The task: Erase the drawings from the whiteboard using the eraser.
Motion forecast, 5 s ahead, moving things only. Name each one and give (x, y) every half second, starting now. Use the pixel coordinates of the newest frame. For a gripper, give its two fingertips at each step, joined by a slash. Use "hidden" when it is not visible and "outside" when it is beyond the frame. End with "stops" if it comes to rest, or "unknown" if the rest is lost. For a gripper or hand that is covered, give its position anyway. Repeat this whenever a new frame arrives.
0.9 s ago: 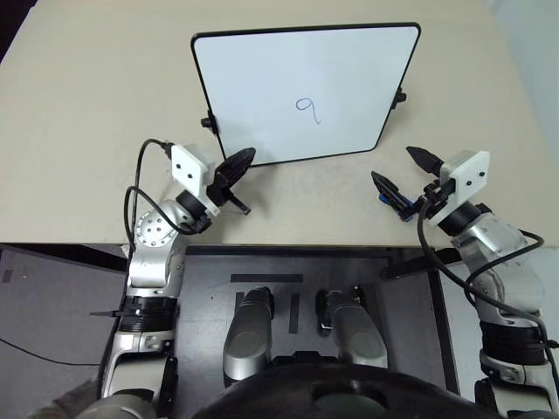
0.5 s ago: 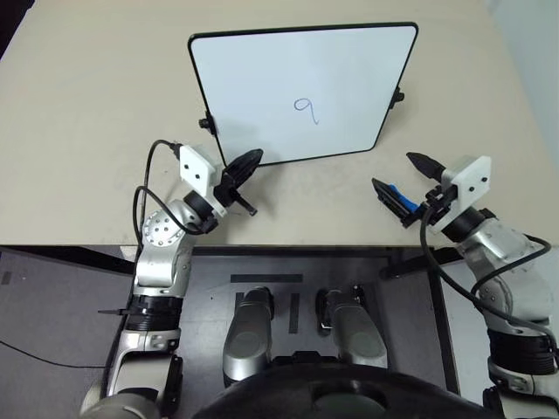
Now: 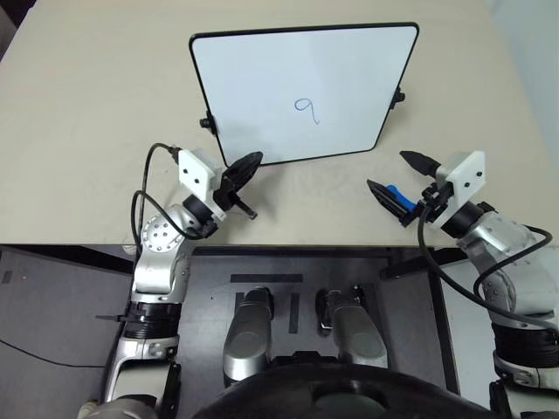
blue bone-shaped eraser: (401, 200) (401, 200) (401, 200) (400, 200) (370, 159) (330, 121) (308, 108) (306, 113) (307, 90) (302, 128) (310, 124)
right gripper: (367, 180)/(400, 152) (373, 190)/(400, 167) (379, 200)/(399, 182) (388, 203)/(398, 196) (362, 166)/(370, 158) (324, 130)/(328, 123) (301, 116)/(304, 109) (300, 122)/(303, 116) (301, 100)/(305, 93) (297, 135)/(300, 129) (304, 131)/(307, 125)

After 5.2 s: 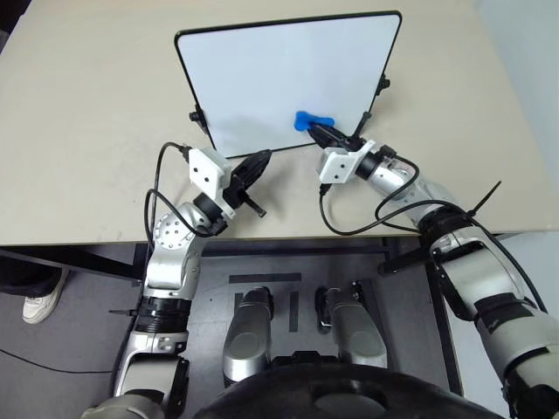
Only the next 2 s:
blue bone-shaped eraser: (314, 122) (311, 123) (308, 120) (329, 144) (378, 191)
right gripper: (307, 129)/(310, 123) (306, 130)/(308, 124) (302, 128)/(305, 121) (320, 151)/(326, 141) (363, 198)/(375, 178)

